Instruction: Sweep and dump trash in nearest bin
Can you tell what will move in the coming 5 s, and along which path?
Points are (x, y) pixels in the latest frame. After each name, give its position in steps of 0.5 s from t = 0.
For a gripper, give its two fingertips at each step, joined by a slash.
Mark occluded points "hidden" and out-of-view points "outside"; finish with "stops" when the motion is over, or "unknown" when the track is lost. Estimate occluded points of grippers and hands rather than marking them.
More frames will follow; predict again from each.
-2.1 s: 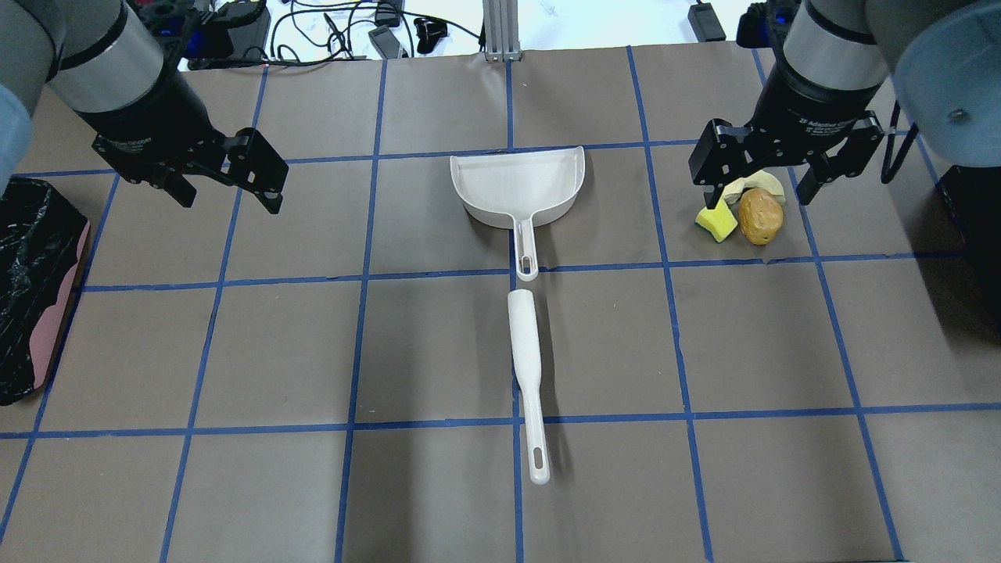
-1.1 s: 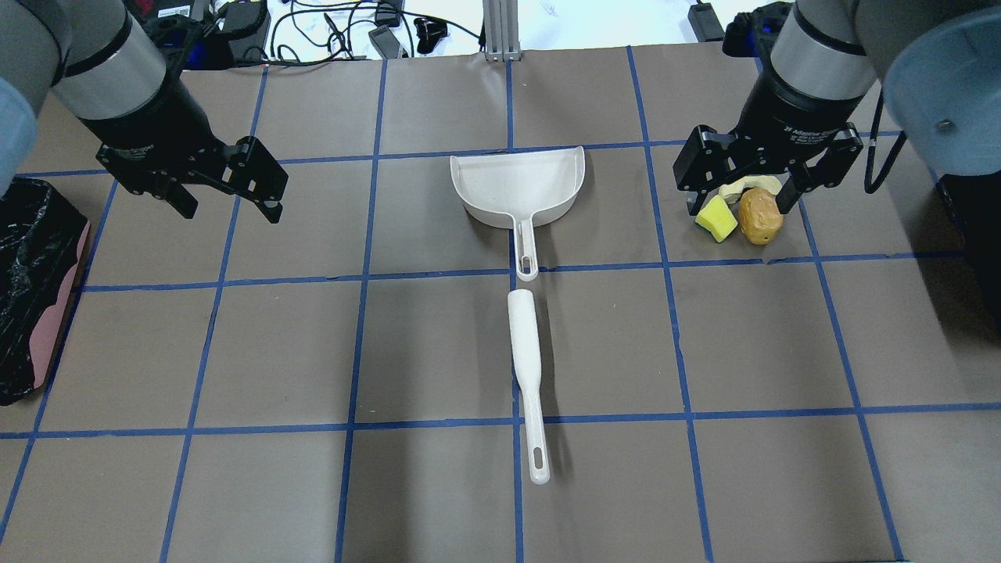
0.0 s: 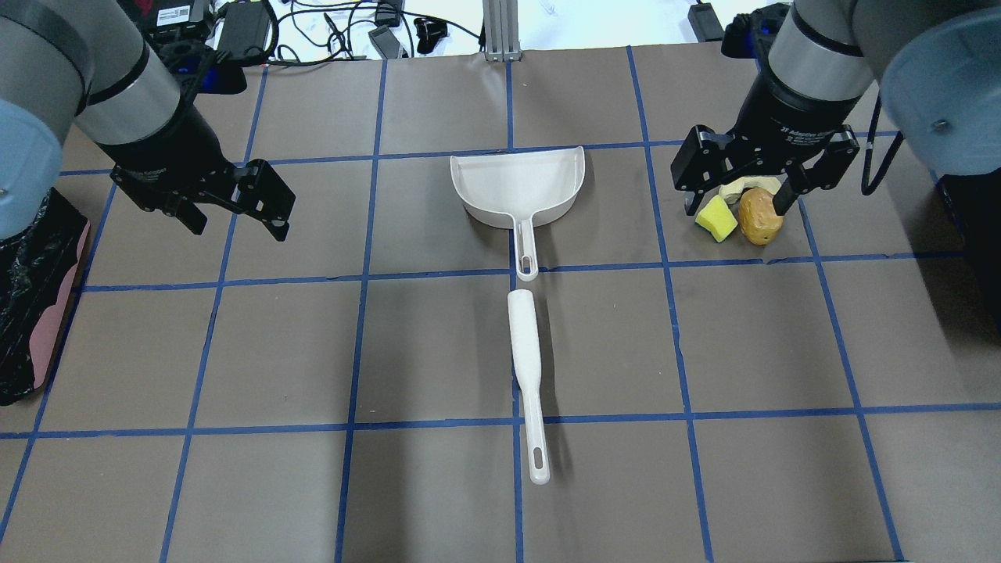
white dustpan: (519, 194) (519, 194) (519, 194) (519, 194) (519, 194) (519, 194) (519, 194) (519, 194) (519, 194) (517, 188) (546, 161)
robot's left gripper: (205, 229)/(282, 234) (236, 268)/(310, 270) (314, 321)/(386, 323) (384, 376)/(457, 380) (437, 423)/(510, 427) (468, 439)/(540, 441) (485, 444)/(553, 445) (498, 452)/(563, 454) (512, 454)/(556, 455) (522, 448)/(550, 449) (525, 445)/(545, 446)
robot's right gripper: (692, 209)/(774, 208) (647, 194)/(722, 192) (581, 180)/(648, 179) (522, 196)/(582, 191) (496, 236)/(553, 226) (507, 267)/(560, 257) (509, 270)/(556, 262) (510, 268)/(552, 261) (515, 267)/(546, 263) (521, 264)/(542, 261) (555, 231)/(577, 227)

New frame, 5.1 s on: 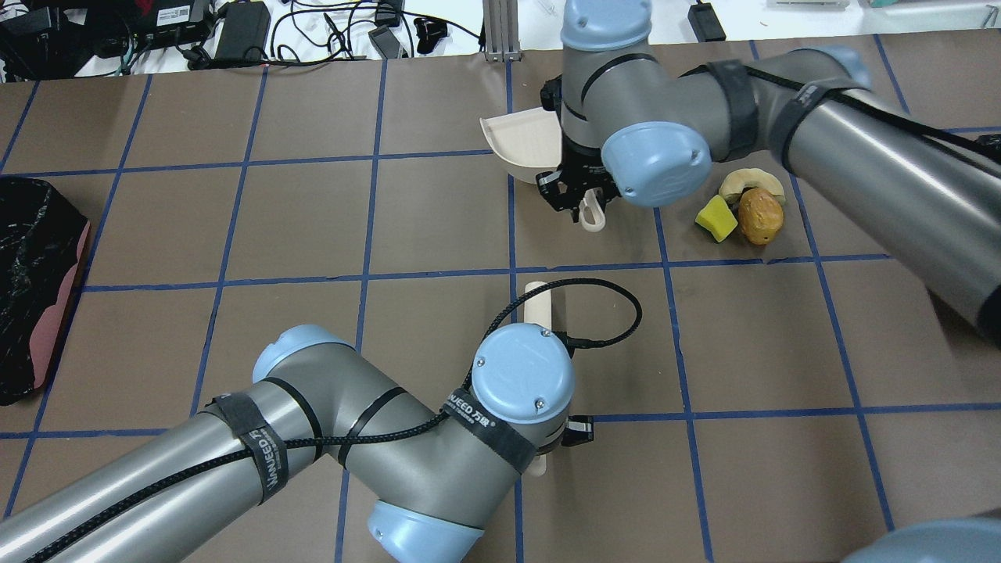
white dustpan: (557, 152) (646, 131) (763, 121) (850, 146) (885, 170) (885, 189) (875, 196) (865, 202) (854, 203) (842, 202) (831, 202)
white hand brush: (536, 371) (523, 332) (527, 253) (568, 178) (591, 157) (617, 166) (648, 183) (679, 200) (699, 205) (717, 207) (741, 208)
robot's left gripper: (525, 441)/(545, 441) (511, 404)/(531, 404) (513, 330)/(533, 329) (569, 254)/(588, 250) (609, 230)/(627, 224) (645, 234)/(662, 228) (670, 240)/(686, 233) (701, 254)/(717, 248) (720, 272)/(737, 265) (732, 273)/(748, 266) (761, 259)/(778, 251)
robot's right gripper: (576, 220)/(598, 215) (702, 187)/(721, 178) (858, 170)/(873, 155) (986, 182)/(997, 164) outside outside outside outside (997, 207)/(996, 189) (978, 204)/(977, 186) (971, 206)/(970, 188)

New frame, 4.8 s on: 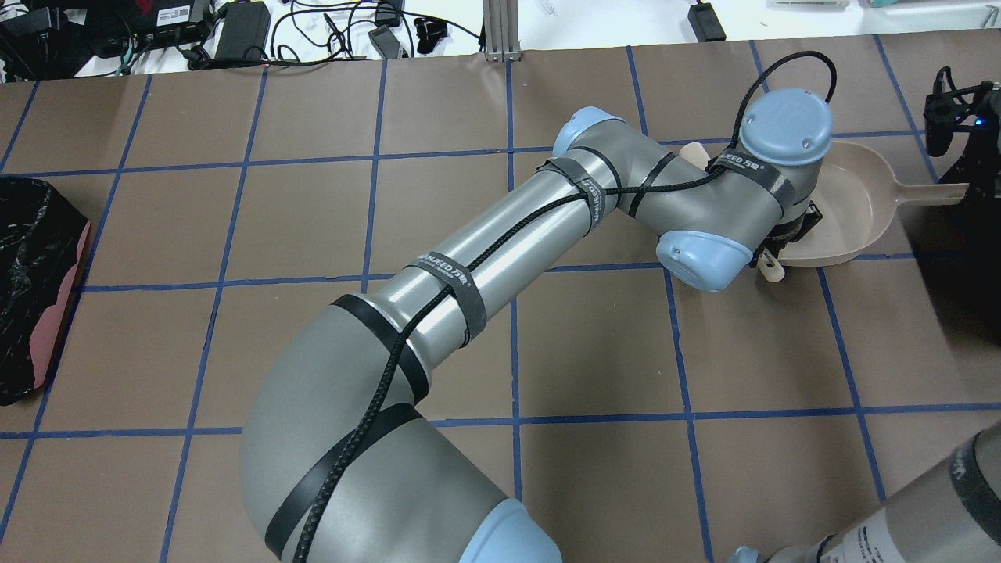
white hand brush: (729, 208) (766, 207) (819, 215) (823, 217) (759, 183) (712, 159) (713, 159) (723, 166) (733, 173) (769, 193) (773, 185)
yellow sponge piece: hidden hidden hidden hidden hidden (801, 199) (796, 199) (801, 200) (805, 202) (834, 218) (835, 218)
brown bread roll: hidden hidden (804, 163) (799, 163) hidden (794, 164) (790, 164) (794, 164) (798, 164) (826, 179) (828, 182)
robot's left gripper: (750, 261)/(767, 254) (785, 262)/(803, 254) (842, 274)/(861, 266) (842, 279)/(863, 272) (760, 241)/(780, 236) (694, 213)/(711, 212) (691, 209)/(708, 211) (693, 213)/(710, 215) (719, 233)/(736, 234) (756, 253)/(774, 254) (757, 244)/(776, 246)
robot's right gripper: (973, 205)/(972, 187) (968, 210)/(967, 192) (964, 215)/(964, 198) (963, 216)/(962, 199) (956, 214)/(956, 197) stops

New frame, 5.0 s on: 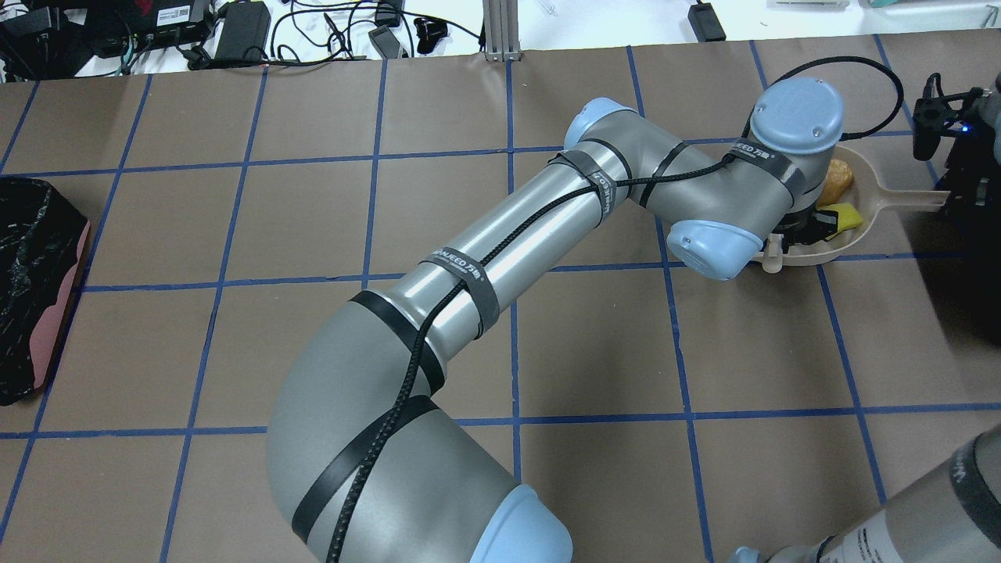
white dustpan: (818, 203) (810, 191) (816, 163) (877, 121) (970, 131) hidden hidden hidden hidden hidden hidden
white hand brush: (776, 186) (718, 159) (615, 120) (544, 163) (499, 229) (488, 291) (503, 330) (514, 346) (510, 358) (506, 365) (505, 372)
yellow sponge piece: (835, 219) (822, 209) (827, 187) (884, 149) (985, 159) hidden hidden hidden hidden hidden hidden
brown bread roll: (829, 183) (818, 172) (823, 146) (881, 103) (982, 108) hidden hidden hidden hidden hidden hidden
pale curved peel piece: hidden (774, 177) (781, 152) (833, 110) (931, 119) hidden hidden hidden hidden hidden hidden
robot's left gripper: (759, 245)/(778, 246) (710, 228)/(729, 228) (604, 197)/(622, 197) (530, 246)/(548, 247) (474, 307)/(492, 309) (461, 354)/(480, 355) (485, 394)/(505, 395) (494, 412)/(513, 414) (487, 420)/(507, 422) (483, 428)/(503, 431) (482, 431)/(502, 434)
robot's right gripper: (952, 213)/(951, 195) (942, 207)/(941, 190) (946, 191)/(947, 173) outside outside outside outside outside outside outside outside

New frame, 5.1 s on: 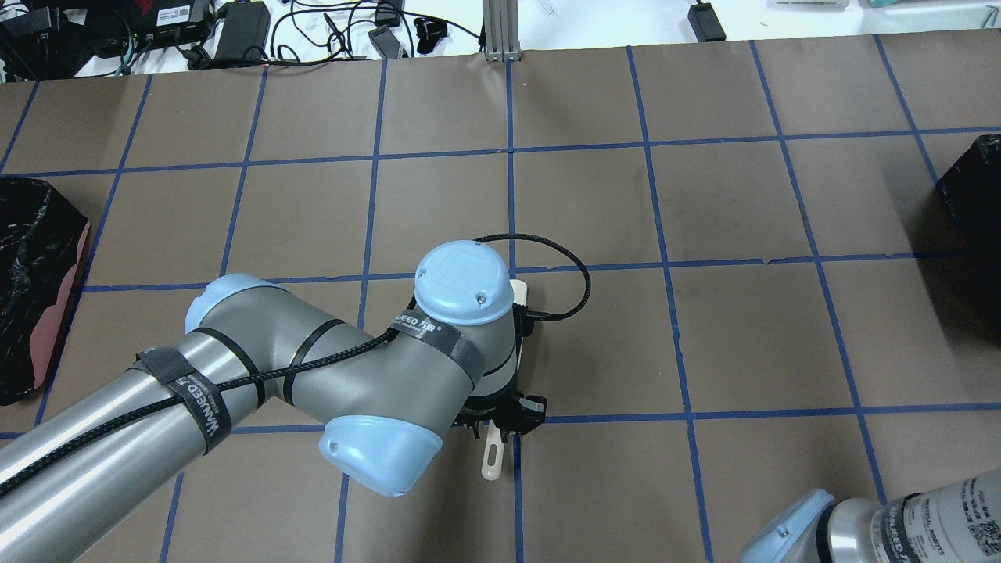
white dustpan: hidden hidden hidden hidden hidden hidden (935, 119) (807, 65) (685, 66) (591, 110) (539, 143)
robot's left gripper: (480, 432)/(503, 436) (475, 436)/(505, 440) (454, 388)/(520, 390) (357, 282)/(431, 271) (257, 224)/(331, 213) (214, 207)/(290, 202) (212, 209)/(289, 204) (209, 215)/(286, 215) (211, 218)/(287, 218) stops
robot's right gripper: outside outside outside outside outside outside outside (938, 94)/(956, 78) (737, 130)/(759, 122) (608, 176)/(631, 174) (523, 217)/(545, 217)

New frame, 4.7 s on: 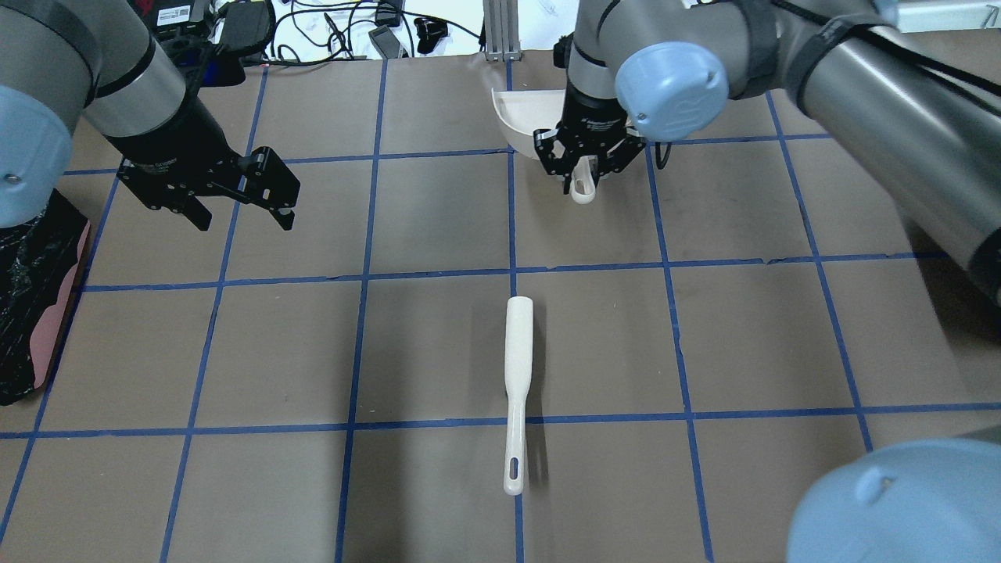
white dustpan: (565, 125) (522, 155) (513, 170) (512, 182) (516, 194) (514, 194) (510, 187) (511, 187) (511, 190) stops
robot's right gripper: (568, 192)/(591, 191) (509, 228)/(531, 229) (503, 242)/(524, 241) (507, 249)/(528, 248) (512, 263)/(533, 262) (512, 265)/(533, 264) (508, 256)/(529, 254) (509, 256)/(530, 255) (511, 259)/(531, 258) (508, 259)/(532, 258) (492, 253)/(545, 250)

